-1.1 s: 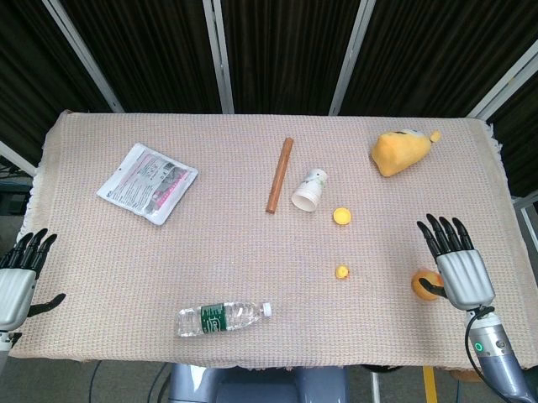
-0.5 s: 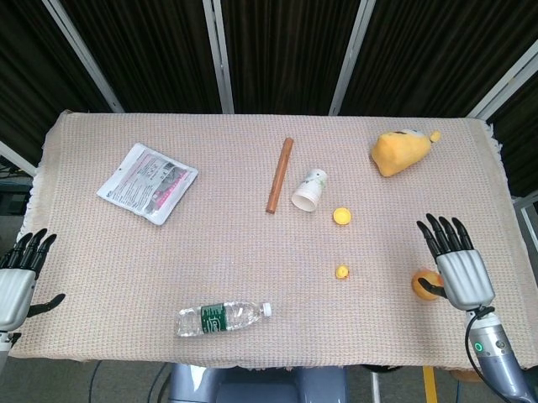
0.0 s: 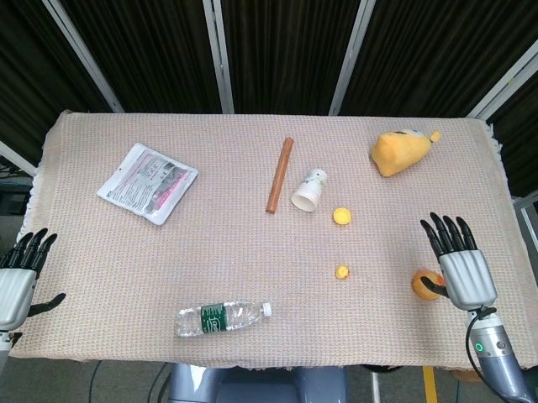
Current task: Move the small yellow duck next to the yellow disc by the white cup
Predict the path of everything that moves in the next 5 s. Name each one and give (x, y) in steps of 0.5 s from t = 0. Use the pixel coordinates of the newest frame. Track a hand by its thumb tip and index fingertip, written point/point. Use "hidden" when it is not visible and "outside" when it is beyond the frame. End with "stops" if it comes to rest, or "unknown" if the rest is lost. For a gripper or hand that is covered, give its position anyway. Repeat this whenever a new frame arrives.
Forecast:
small yellow duck: (342, 272) (342, 272) (342, 272) (342, 272) (342, 272) (342, 272) (341, 270) (337, 265) (332, 246) (329, 233) (333, 222)
left robot hand: (66, 295)/(56, 234) (66, 294)/(56, 234) (66, 294)/(57, 233) (67, 294)/(58, 233) (67, 294)/(59, 233) (67, 294)/(58, 234) (68, 294)/(59, 234) (68, 294)/(59, 234) (70, 295)/(62, 234) (74, 296)/(65, 235) (76, 297)/(68, 236)
right robot hand: (421, 278)/(421, 221) (418, 279)/(416, 222) (382, 272)/(382, 228) (347, 280)/(347, 243) (336, 284)/(336, 252) (335, 281)/(337, 258) (338, 278)/(342, 261) (335, 274)/(339, 257) (330, 253)/(334, 237) (328, 240)/(330, 225) (331, 230)/(333, 214)

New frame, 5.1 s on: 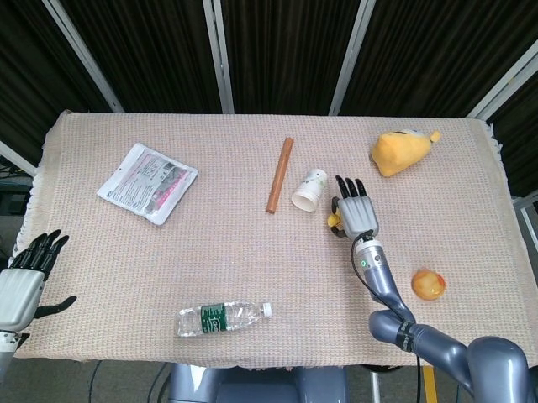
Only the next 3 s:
small yellow duck: (334, 220) (336, 215) (338, 213) (341, 211) stops
right robot hand: (332, 228)/(334, 212) (335, 222)/(337, 206) (336, 222)/(337, 204) (340, 220)/(339, 197) (347, 221)/(345, 193) (360, 225)/(357, 184) (373, 233)/(371, 179)

